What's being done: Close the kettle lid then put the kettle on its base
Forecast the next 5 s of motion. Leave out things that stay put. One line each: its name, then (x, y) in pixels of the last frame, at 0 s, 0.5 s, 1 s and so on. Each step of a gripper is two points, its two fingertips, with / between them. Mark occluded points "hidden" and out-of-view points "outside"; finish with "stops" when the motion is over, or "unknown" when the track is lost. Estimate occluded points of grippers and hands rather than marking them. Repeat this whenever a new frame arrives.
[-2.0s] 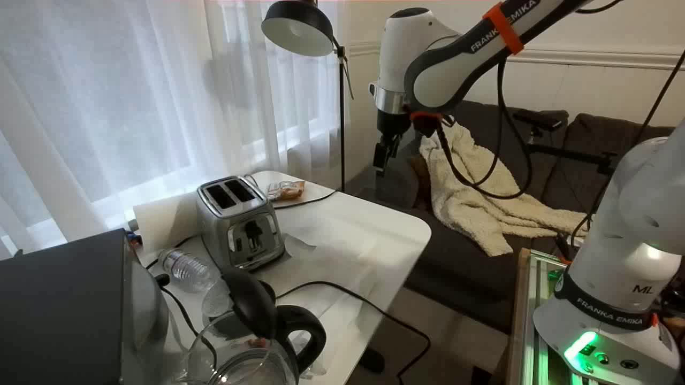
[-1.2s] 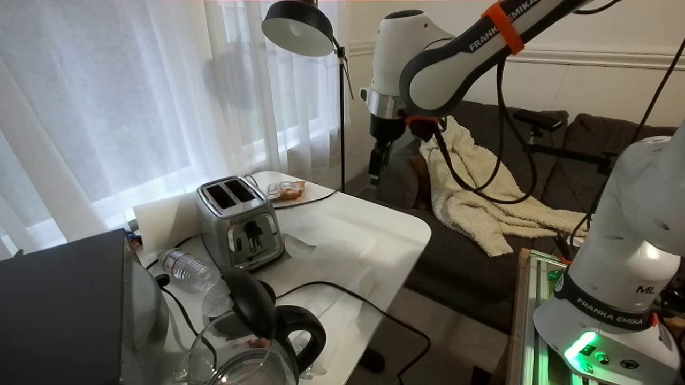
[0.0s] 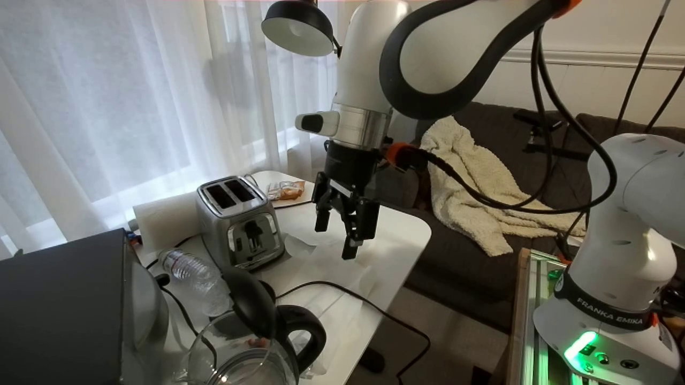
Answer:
gripper: (322, 231)/(347, 256) (315, 235)/(344, 261) (309, 239)/(339, 266) (280, 255)/(313, 289) (249, 265)/(278, 304) (226, 280)/(252, 324) (218, 293)/(243, 337) (216, 298)/(241, 342) (218, 303)/(242, 346) (220, 313)/(245, 356) (221, 308)/(249, 351)

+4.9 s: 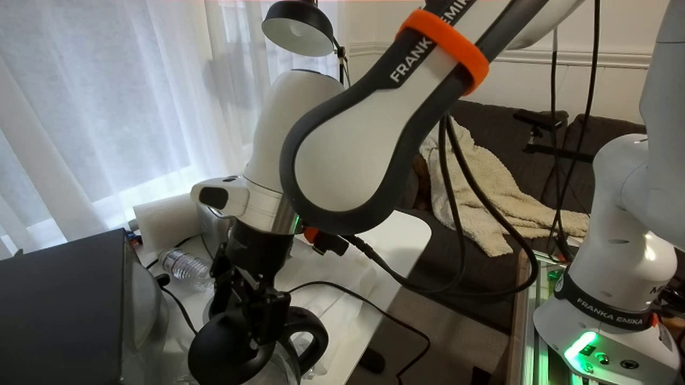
glass kettle with black lid and handle: (253, 351) (253, 351) (253, 351) (253, 351) (253, 351) (253, 351) (253, 351) (248, 352) (242, 353) (235, 350) (230, 340)
gripper: (219, 312)/(246, 354) (244, 292)/(275, 331) (295, 288)/(329, 320) (316, 287)/(352, 318) (307, 295)/(342, 327) (286, 301)/(318, 334) (272, 306)/(300, 341) (271, 320)/(288, 342) (270, 323)/(283, 341) (262, 317)/(274, 334) (255, 295)/(266, 313)

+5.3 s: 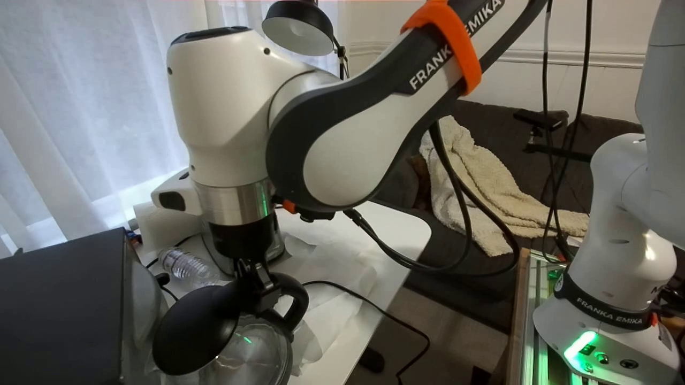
glass kettle with black lid and handle: (228, 335) (226, 314) (243, 288) (262, 261) (269, 253) (266, 261) (263, 269) (258, 266) (252, 259) (250, 251) (251, 251)
gripper: (250, 292)/(261, 311) (248, 267)/(257, 285) (269, 230)/(277, 247) (284, 221)/(289, 237) (270, 211)/(273, 229) (262, 220)/(264, 238) (267, 231)/(269, 249) (263, 235)/(263, 252) (253, 230)/(250, 246) (256, 212)/(252, 226) (258, 214)/(253, 226)

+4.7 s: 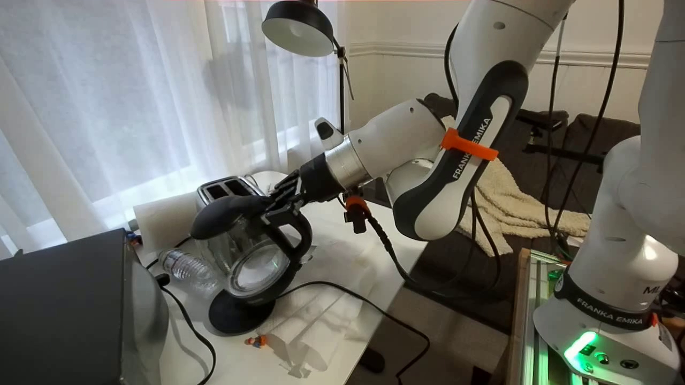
glass kettle with black lid and handle: (253, 247) (250, 253) (244, 260) (242, 265) (240, 270) (242, 271) (244, 273) (248, 273) stops
gripper: (257, 211)/(253, 224) (257, 215)/(252, 227) (253, 224)/(248, 236) (250, 231)/(245, 243) (250, 233)/(246, 245) (256, 242)/(253, 254) (263, 245)/(261, 257) (272, 244)/(272, 257) (276, 244)/(276, 260) (285, 237)/(282, 264) (289, 244)/(283, 277)

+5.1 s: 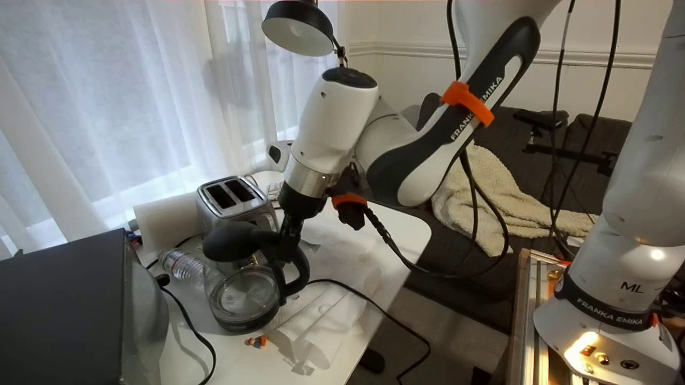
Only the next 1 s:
gripper: (285, 233)/(278, 265) (260, 176)/(246, 203) (279, 123)/(267, 138)

